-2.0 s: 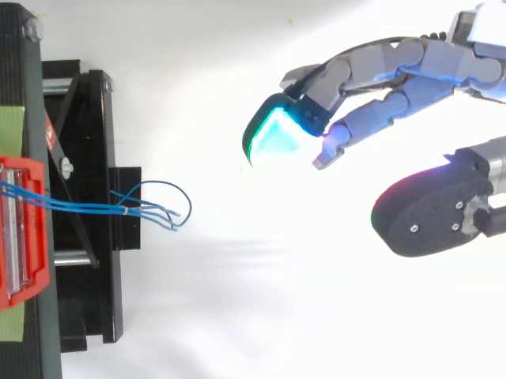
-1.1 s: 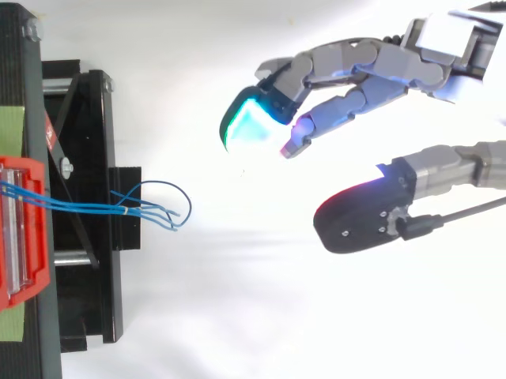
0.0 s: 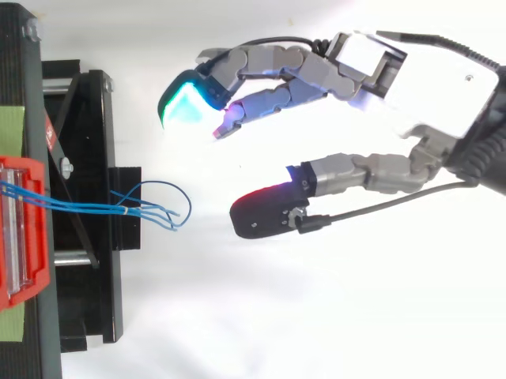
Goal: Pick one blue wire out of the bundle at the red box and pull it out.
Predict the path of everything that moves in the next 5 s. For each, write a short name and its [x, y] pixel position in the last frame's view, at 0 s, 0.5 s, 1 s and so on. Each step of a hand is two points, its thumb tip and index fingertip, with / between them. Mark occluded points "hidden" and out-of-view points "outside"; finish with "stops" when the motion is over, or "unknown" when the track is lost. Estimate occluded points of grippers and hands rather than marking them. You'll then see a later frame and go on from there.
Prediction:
robot hand: [230, 197]/[174, 133] [218, 185]/[173, 126] [197, 188]/[156, 131] [167, 217]/[132, 159] [143, 251]/[108, 197] [139, 248]/[106, 204] [136, 244]/[104, 212] [132, 241]/[103, 219] [131, 245]/[100, 221] [134, 247]/[109, 211] [132, 232]/[112, 202]

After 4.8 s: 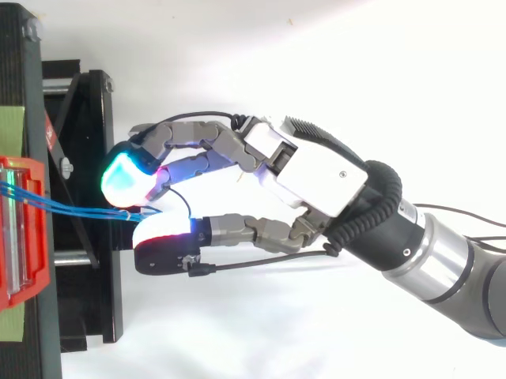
blue wire bundle: [98, 212] [98, 212] [98, 212] [98, 212] [98, 212] [98, 212] [98, 208] [94, 229] stops
robot hand: [134, 234]/[115, 204] [130, 231]/[109, 200] [124, 246]/[104, 210] [124, 234]/[104, 215] [121, 241]/[102, 216] [118, 237]/[100, 212] [115, 231]/[97, 217] [108, 264]/[88, 249] [108, 258]/[89, 249] [107, 254]/[90, 249] [107, 259]/[91, 251]

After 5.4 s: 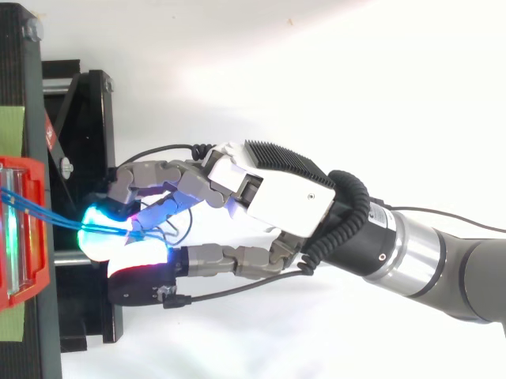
blue wire bundle: [97, 225] [96, 222] [97, 217] [97, 216] [97, 216] [97, 216] [99, 219] [101, 219] [101, 217] [101, 210] [101, 210]
robot hand: [110, 264]/[94, 257] [112, 254]/[98, 246] [114, 245]/[102, 236] [115, 241]/[104, 233] [114, 242]/[103, 235] [113, 242]/[99, 240] [111, 244]/[96, 245] [109, 246]/[93, 246] [108, 243]/[93, 242] [109, 232]/[94, 233] [110, 229]/[96, 231]

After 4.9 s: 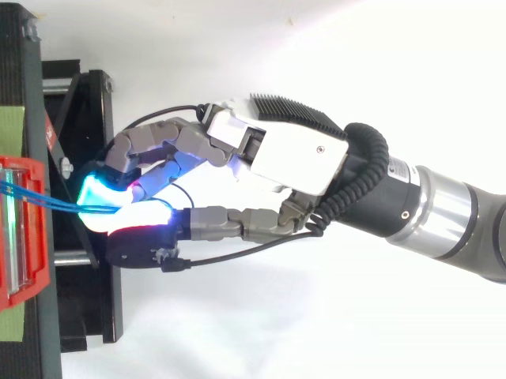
blue wire bundle: [100, 208] [105, 215] [110, 222] [115, 221] [123, 219] [130, 224] [133, 237] [134, 231] [129, 226] [124, 218] [125, 212]
robot hand: [110, 227]/[95, 229] [113, 237]/[98, 239] [116, 247]/[102, 249] [124, 243]/[111, 248] [130, 236]/[117, 245] [134, 245]/[122, 250] [140, 263]/[127, 271] [140, 255]/[127, 262] [142, 249]/[124, 253] [142, 242]/[127, 246] [140, 236]/[130, 240]

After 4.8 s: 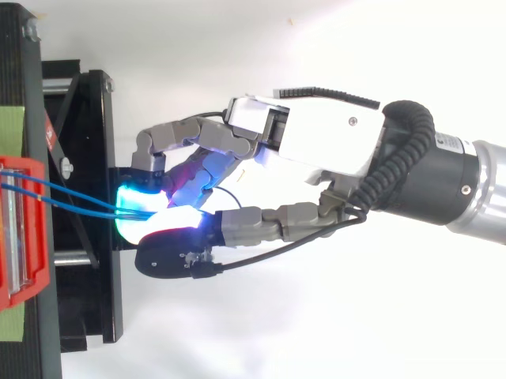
robot hand: [140, 235]/[130, 240] [141, 237]/[130, 241] [139, 231]/[129, 236] [142, 258]/[130, 241] [138, 237]/[130, 235] [137, 223]/[129, 232] [137, 220]/[128, 232] [138, 225]/[129, 235] [141, 235]/[130, 238] [145, 250]/[130, 242] [136, 230]/[129, 235]

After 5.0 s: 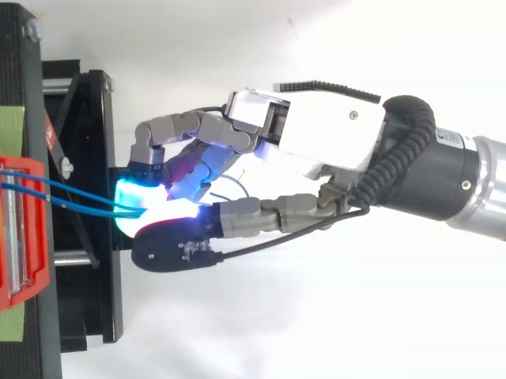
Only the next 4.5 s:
blue wire bundle: [126, 209] [123, 219] [126, 221] [129, 224] [128, 221] [127, 216] [129, 216] [132, 217] [128, 219] [126, 218]
robot hand: [136, 230]/[129, 235] [142, 243]/[130, 245] [141, 241]/[131, 247] [140, 238]/[133, 248] [141, 244]/[132, 248] [141, 252]/[131, 247] [141, 246]/[129, 247] [140, 237]/[128, 246] [145, 248]/[124, 249] [141, 255]/[124, 249]

